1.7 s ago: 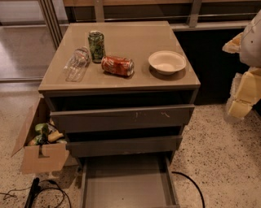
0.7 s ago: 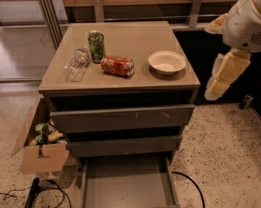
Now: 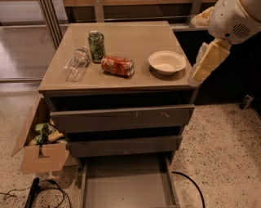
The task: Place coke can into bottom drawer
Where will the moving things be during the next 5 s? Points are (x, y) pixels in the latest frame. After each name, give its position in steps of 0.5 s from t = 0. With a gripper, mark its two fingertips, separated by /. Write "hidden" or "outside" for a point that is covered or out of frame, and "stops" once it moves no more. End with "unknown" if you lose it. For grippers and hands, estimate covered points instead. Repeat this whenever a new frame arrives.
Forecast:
robot gripper with yellow fingers: (192, 83)/(192, 22) (177, 84)/(177, 26) (158, 82)/(162, 29) (137, 78)/(147, 31) (128, 78)/(140, 34) (123, 78)/(137, 37) (118, 76)/(133, 37) (114, 75)/(128, 37) (113, 76)/(126, 41) (112, 78)/(124, 47) (112, 79)/(123, 50)

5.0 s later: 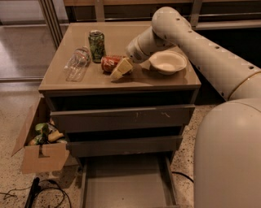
red coke can: (117, 65) (117, 64) (116, 64) (115, 64) (114, 64) (118, 61) (122, 57) (130, 60) (138, 68) (145, 81) (155, 108)
robot gripper with yellow fingers: (112, 79)/(123, 50) (113, 75)/(120, 55) (113, 73)/(118, 56) (112, 73)/(117, 56) (111, 72)/(116, 56) (115, 69)/(121, 53) (119, 65)/(125, 49) (127, 69)/(134, 52) (135, 78)/(142, 59) (141, 92)/(149, 72) (149, 119)/(158, 100)

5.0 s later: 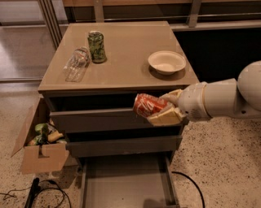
red coke can: (155, 108) (156, 122) (154, 128) (149, 136) (141, 154) (136, 167) (135, 170) (134, 169) (135, 168) stops
robot gripper with yellow fingers: (149, 119)/(158, 100) (150, 132)/(159, 113) (149, 137)/(158, 120) (144, 144)/(153, 128) (137, 162)/(145, 147) (133, 175)/(140, 161) (132, 179)/(138, 164) (132, 178)/(138, 163) (132, 176)/(138, 161) stops

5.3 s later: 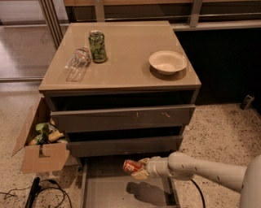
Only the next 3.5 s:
red coke can: (134, 168) (135, 176) (135, 182) (132, 182) (131, 182) (132, 181) (132, 180) (133, 178)
robot gripper with yellow fingers: (132, 175)/(138, 162) (133, 183)/(139, 171) (133, 189)/(139, 176) (130, 189)/(137, 176) (129, 189)/(136, 176) (129, 188)/(136, 175) (129, 187)/(136, 175) (130, 186)/(137, 173)

